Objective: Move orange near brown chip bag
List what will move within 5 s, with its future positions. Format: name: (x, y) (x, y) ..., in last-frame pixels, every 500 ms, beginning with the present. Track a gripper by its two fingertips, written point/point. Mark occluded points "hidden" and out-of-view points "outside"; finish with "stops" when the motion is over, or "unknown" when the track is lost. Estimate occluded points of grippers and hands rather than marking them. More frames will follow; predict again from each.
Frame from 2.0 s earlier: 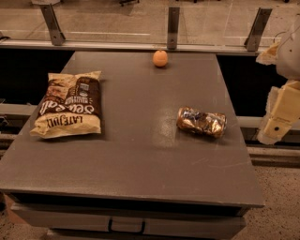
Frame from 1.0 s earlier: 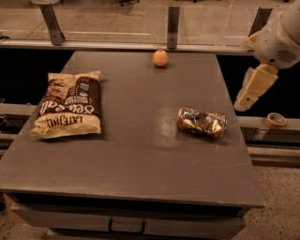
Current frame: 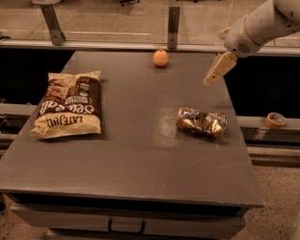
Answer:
orange: (160, 59) (160, 59) (160, 59) (160, 59) (160, 59) (160, 58) (160, 58) (158, 57) (154, 56) (151, 55) (142, 60)
robot gripper: (207, 83)/(219, 35) (196, 79)/(214, 36) (182, 75)/(205, 38) (165, 72)/(189, 40) (153, 73)/(177, 44) (149, 71)/(169, 48) (150, 65)/(159, 52) (149, 63)/(156, 52) (147, 62)/(153, 51) (144, 61)/(150, 50) (135, 67)/(140, 54)

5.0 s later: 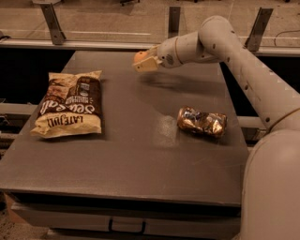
orange: (142, 60) (122, 69) (106, 77) (98, 83) (93, 86) (98, 85) (107, 90) (119, 90) (115, 90) (111, 91) (113, 93)
robot gripper: (135, 67)/(140, 54) (115, 77)/(120, 63) (99, 87)/(104, 71) (92, 93)/(96, 76) (87, 97)/(91, 80) (92, 95)/(96, 78) (97, 99)/(99, 78) (102, 110)/(107, 70) (101, 112)/(108, 71) (101, 112)/(108, 71) (104, 107)/(112, 66)

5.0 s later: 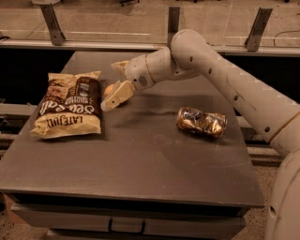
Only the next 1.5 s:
robot gripper: (104, 107)/(112, 66) (124, 77)/(137, 29) outside outside

